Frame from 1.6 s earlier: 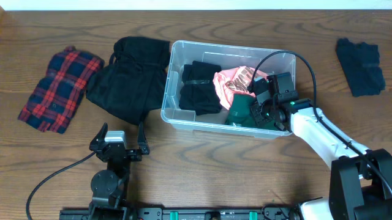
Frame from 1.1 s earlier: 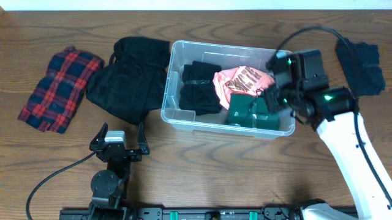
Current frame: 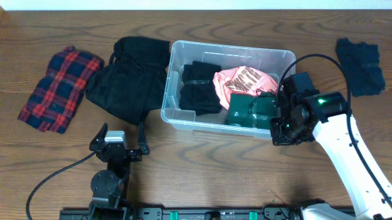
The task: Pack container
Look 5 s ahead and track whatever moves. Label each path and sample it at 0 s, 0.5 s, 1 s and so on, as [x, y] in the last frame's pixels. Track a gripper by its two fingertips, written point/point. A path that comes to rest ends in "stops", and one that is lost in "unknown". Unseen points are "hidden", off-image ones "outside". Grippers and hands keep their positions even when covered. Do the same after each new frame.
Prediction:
folded green garment: [253, 112] [255, 109] [256, 107] stops
folded navy garment: [360, 67] [360, 67] [360, 67] [360, 67] [360, 67] [360, 67] [360, 67] [360, 67] [344, 72] [328, 78] [327, 78]
robot's right gripper: [279, 138]/[279, 138] [280, 134]/[280, 134] [278, 127]/[278, 127] [276, 114]/[276, 114] [329, 49]/[329, 49] outside outside [375, 72]/[384, 77] [350, 81]/[355, 86] [329, 91]/[334, 96] [345, 78]/[359, 88]

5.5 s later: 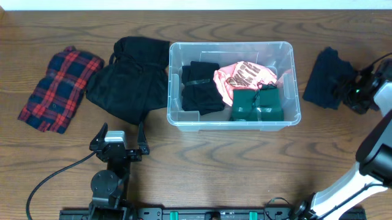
folded navy garment: [328, 78] [328, 78] [328, 78] [326, 76] [331, 72] [269, 68] [211, 102] [207, 100] [212, 97] [207, 105] [208, 105]
robot's right gripper: [333, 94]/[347, 104] [333, 94]/[341, 100] [334, 95]/[338, 97] [335, 92]/[335, 93] [356, 67]/[356, 67] [291, 58]/[291, 58] [232, 101]/[232, 101] [227, 94]/[227, 94] [231, 93]/[231, 93] [223, 107]/[223, 107] [223, 107]/[223, 101]

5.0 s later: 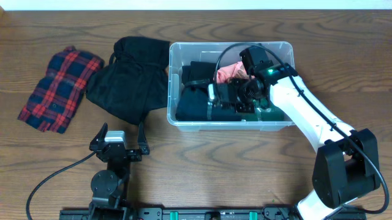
robot's right gripper: [223, 107]/[223, 101] [215, 95]/[223, 71] [218, 87]/[220, 84] [215, 99]/[215, 99] [213, 97]/[213, 97] [216, 97]/[216, 97] [231, 73]/[236, 69] [325, 69]/[366, 69] [337, 72]/[379, 74] stops

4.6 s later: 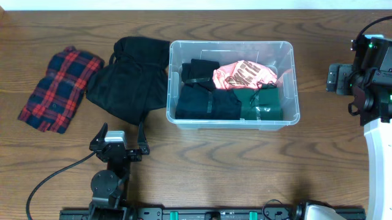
robot's left gripper: [107, 123]/[140, 123] [108, 123]/[141, 123] [107, 115]/[142, 118] [113, 70]/[147, 77] [141, 80]/[148, 82] [155, 85]/[155, 85] [168, 83]/[168, 83] [171, 84]/[172, 84] [153, 76]/[161, 78] [107, 59]/[130, 60] [97, 68]/[103, 68]

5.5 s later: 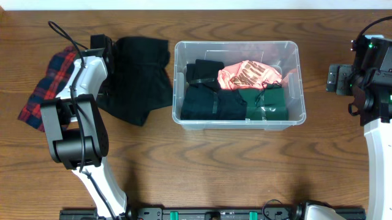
large black garment: [134, 79] [136, 79] [136, 79] [136, 79] [136, 79] [136, 79] [136, 80] [136, 80] [137, 81] [132, 73] [123, 59]
robot's left gripper: [108, 93]/[108, 93] [122, 102]/[122, 102] [109, 75]/[116, 74] [95, 67]/[122, 62] [101, 78]/[126, 72] [101, 74]/[127, 69] [103, 76]/[128, 71] [112, 80]/[129, 75] [112, 82]/[130, 76] [123, 79]/[124, 79] [115, 71]/[117, 71]

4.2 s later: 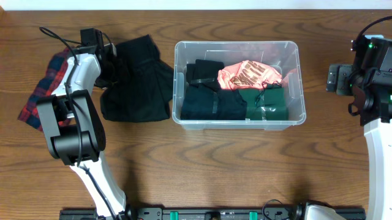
large black garment: [137, 81] [128, 67] [120, 53] [159, 37] [209, 58] [237, 78] [239, 83] [239, 88] [239, 90] [239, 91] [239, 87]
robot's left gripper: [116, 81]/[129, 77] [122, 79]/[124, 79] [105, 55]/[106, 55] [138, 21]/[140, 23] [216, 54]/[216, 56] [221, 66]/[221, 68] [227, 74]/[228, 76] [232, 81]/[232, 83] [234, 81]/[234, 85] [237, 79]/[237, 89] [240, 51]/[244, 73]

